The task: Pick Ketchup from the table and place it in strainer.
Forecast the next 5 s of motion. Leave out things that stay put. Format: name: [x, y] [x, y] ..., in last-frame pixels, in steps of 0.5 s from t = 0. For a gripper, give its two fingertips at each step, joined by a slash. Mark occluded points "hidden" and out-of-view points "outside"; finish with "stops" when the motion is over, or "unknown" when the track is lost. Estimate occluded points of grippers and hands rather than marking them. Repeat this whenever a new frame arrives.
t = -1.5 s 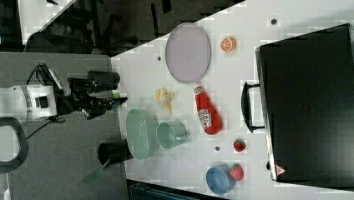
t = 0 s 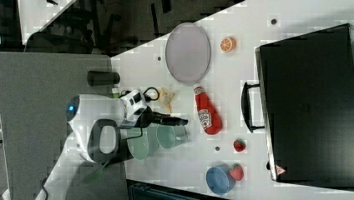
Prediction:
red ketchup bottle: [207, 112] [207, 112] [207, 112] [206, 112] [203, 111] [174, 110] [145, 117] [126, 121] [112, 125] [123, 131] [132, 136]
robot gripper: [188, 122]/[180, 120] [194, 112]/[188, 110] [210, 115]/[204, 113] [218, 118]/[212, 116] [216, 119]/[210, 117] [189, 119]/[183, 118] [159, 127]/[154, 125] [140, 130]/[134, 128] [125, 134]/[119, 132] [134, 140]/[129, 138] [137, 143]/[131, 140]

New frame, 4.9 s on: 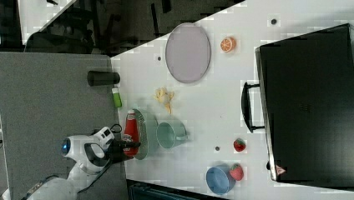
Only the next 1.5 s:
red ketchup bottle: [131, 135] [135, 137] [139, 138] [143, 139]
robot gripper: [141, 145]/[136, 143] [125, 138]/[117, 132] [109, 131]/[99, 122] [96, 125]/[83, 113]

